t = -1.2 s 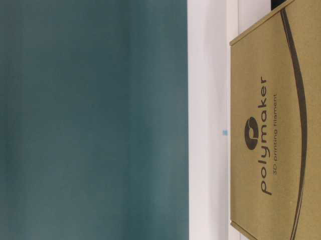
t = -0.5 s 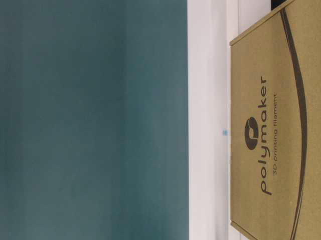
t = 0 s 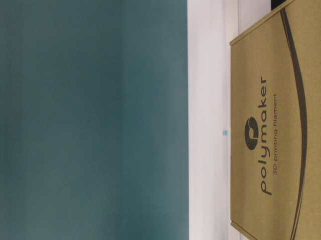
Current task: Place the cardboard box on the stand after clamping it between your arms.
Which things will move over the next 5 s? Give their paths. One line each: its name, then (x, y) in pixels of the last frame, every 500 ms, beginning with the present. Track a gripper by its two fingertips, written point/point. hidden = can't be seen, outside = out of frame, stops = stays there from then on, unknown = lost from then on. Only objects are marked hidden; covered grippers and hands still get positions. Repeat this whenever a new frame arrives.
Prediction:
brown cardboard box: (287, 130) (287, 130) (287, 130) (275, 131) (250, 132) (185, 131) (188, 130) (188, 133) (189, 137) (190, 139) (192, 139)
right gripper: outside outside (310, 12)/(307, 15) (287, 16)/(284, 19) (249, 18)/(247, 22) (169, 16)/(167, 20) (174, 28)/(173, 32) (181, 39)/(179, 43) (187, 51)/(186, 54) (187, 54)/(186, 57) (187, 39)/(185, 43)

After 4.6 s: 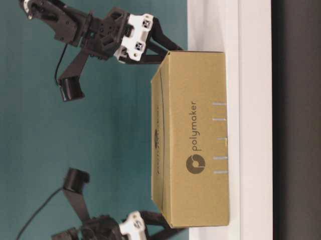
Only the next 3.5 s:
right gripper: (188, 53)/(186, 56) (187, 35)/(185, 40) outside outside outside outside outside outside

